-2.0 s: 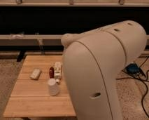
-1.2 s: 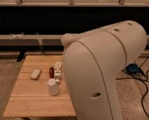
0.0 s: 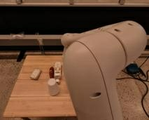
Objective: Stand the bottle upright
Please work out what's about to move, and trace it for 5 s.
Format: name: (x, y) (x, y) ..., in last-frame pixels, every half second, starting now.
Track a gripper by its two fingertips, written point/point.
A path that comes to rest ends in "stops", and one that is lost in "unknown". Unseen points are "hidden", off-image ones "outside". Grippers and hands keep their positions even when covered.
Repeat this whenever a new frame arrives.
robot's right gripper: (63, 76)/(65, 65) (67, 75)/(60, 64) (66, 77)/(56, 67) (63, 78)/(53, 69) (63, 76)/(53, 67) (63, 74)/(53, 66) (63, 73)/(53, 66) (63, 74)/(54, 67) (62, 72)/(59, 69) (65, 70)/(64, 69) (69, 72)/(67, 68)

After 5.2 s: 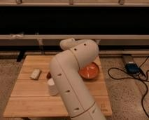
robot's right gripper: (71, 73)/(68, 67) (73, 74)/(70, 65) (75, 74)/(73, 65) (69, 74)/(67, 65) (65, 73)/(63, 63) (64, 73)/(60, 63) (62, 75)/(58, 64) (61, 75)/(57, 65) (62, 75)/(58, 65) stops

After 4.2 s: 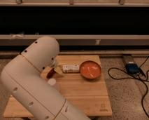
clear bottle with white label: (70, 69) (70, 69) (70, 69) (70, 65) (69, 64) (68, 62) (66, 62) hidden hidden (63, 61) (63, 61)
robot's right gripper: (61, 74)/(57, 65) (61, 74)/(57, 64) (61, 73)/(57, 65) (59, 70)/(58, 68) (58, 66)/(57, 65) (56, 62)/(56, 62) (56, 61)/(55, 60) (55, 58)/(55, 58) (56, 57)/(56, 57) (56, 56)/(56, 55) (57, 55)/(56, 55)

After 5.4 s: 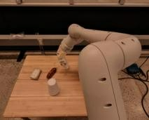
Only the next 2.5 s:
clear bottle with white label: (63, 62) (64, 63) (65, 63) (66, 64) (66, 65) (66, 65)
robot's right gripper: (58, 56)/(58, 55) (59, 55)/(59, 54) (61, 55)/(61, 55) (62, 58)/(62, 54) (63, 63)/(64, 51) (64, 64)/(64, 52)

